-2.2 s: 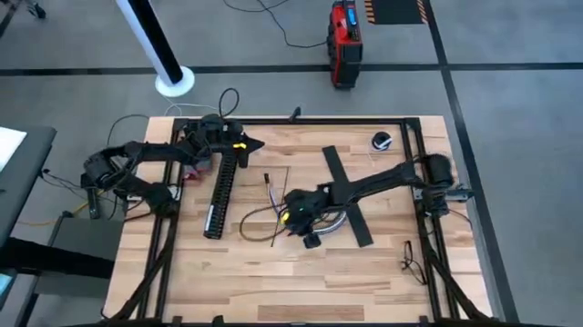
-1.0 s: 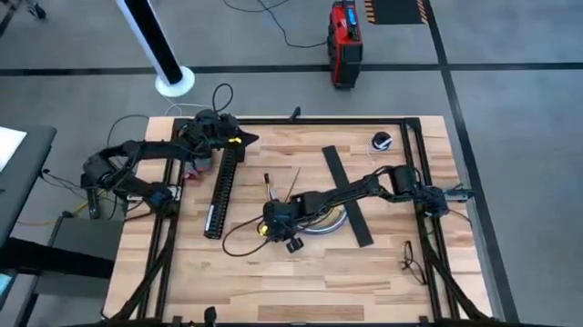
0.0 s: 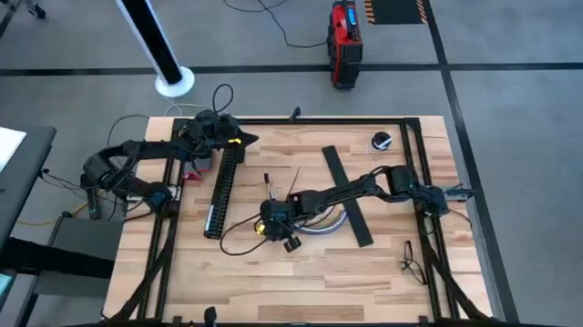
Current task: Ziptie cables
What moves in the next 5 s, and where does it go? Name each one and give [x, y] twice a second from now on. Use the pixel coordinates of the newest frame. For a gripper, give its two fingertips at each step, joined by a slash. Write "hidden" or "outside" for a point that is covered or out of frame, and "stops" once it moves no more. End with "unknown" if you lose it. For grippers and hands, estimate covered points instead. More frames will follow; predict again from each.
black zip tie: [284, 203] [284, 204] [293, 213] [293, 214] [293, 215] [292, 215] [291, 215] [292, 217] stops
right gripper: [272, 229]/[274, 233] [273, 230]/[275, 233] [281, 238]/[282, 242] [281, 240]/[282, 243] [281, 241]/[282, 245] [281, 243]/[282, 247] [281, 244]/[282, 248] [279, 246]/[281, 250] [278, 250]/[280, 254] stops

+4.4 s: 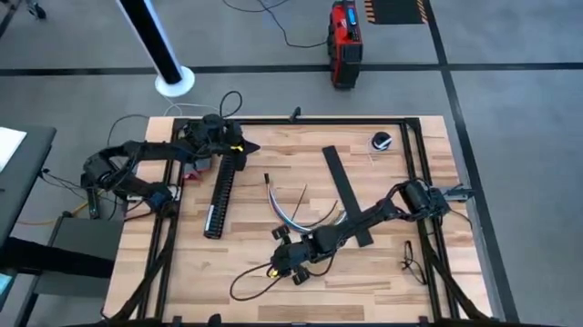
left gripper: [261, 148]/[261, 146] [260, 148]/[260, 147] [260, 149]/[260, 147] [261, 154]/[261, 152] [262, 161]/[262, 159] [261, 176]/[261, 174] [259, 203]/[259, 201] [260, 223]/[260, 222] [271, 236]/[272, 232] [272, 248]/[277, 239] [275, 249]/[281, 240]

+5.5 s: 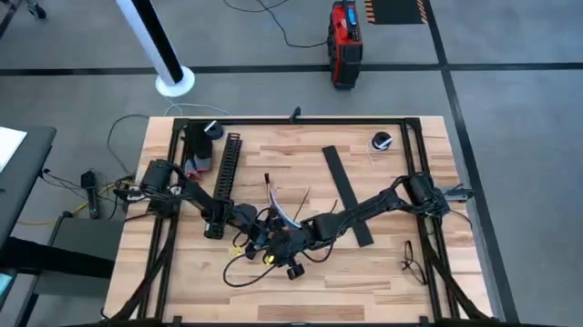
left gripper: [278, 250]/[283, 242] [280, 250]/[283, 245] [280, 250]/[283, 247] [281, 250]/[282, 248] [281, 250]/[282, 248] [281, 250]/[282, 248] [281, 251]/[282, 249] [284, 244]/[285, 242] [285, 240]/[286, 239] stops
right gripper: [278, 250]/[280, 253] [278, 250]/[280, 253] [277, 250]/[280, 255] [275, 249]/[280, 258] [277, 247]/[284, 262] [287, 229]/[293, 243] [311, 218]/[314, 233] [307, 212]/[309, 227] [303, 206]/[306, 220] stops

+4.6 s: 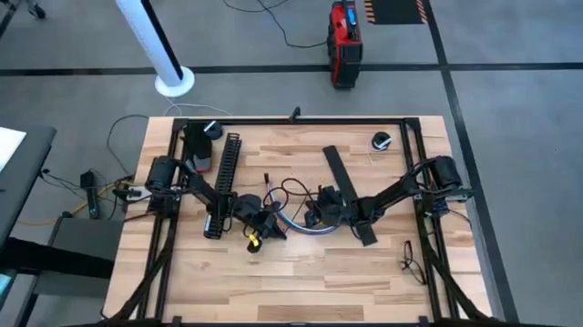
right gripper: [305, 213]/[308, 227] [302, 209]/[305, 223] [299, 205]/[301, 218] [293, 201]/[295, 213] [286, 200]/[288, 213] [288, 205]/[291, 217] [290, 212]/[292, 222] stops

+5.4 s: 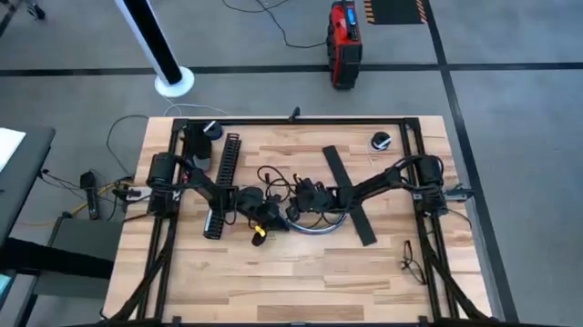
right gripper: [288, 212]/[292, 222] [294, 225]/[299, 233] [295, 223]/[299, 229] [294, 225]/[298, 232] [292, 220]/[296, 228] [290, 211]/[294, 220] [289, 208]/[293, 217] [291, 215]/[294, 223] [292, 220]/[296, 227] [294, 222]/[297, 230] [296, 224]/[299, 231]

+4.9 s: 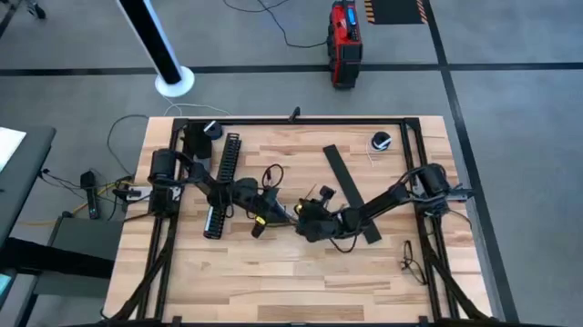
right gripper: [295, 224]/[298, 232] [295, 220]/[299, 229] [293, 212]/[297, 223] [291, 201]/[294, 212] [288, 203]/[291, 213] [289, 213]/[293, 222] [293, 214]/[296, 222] [297, 208]/[301, 218] [299, 202]/[303, 213] [297, 199]/[300, 209] [297, 208]/[300, 216]

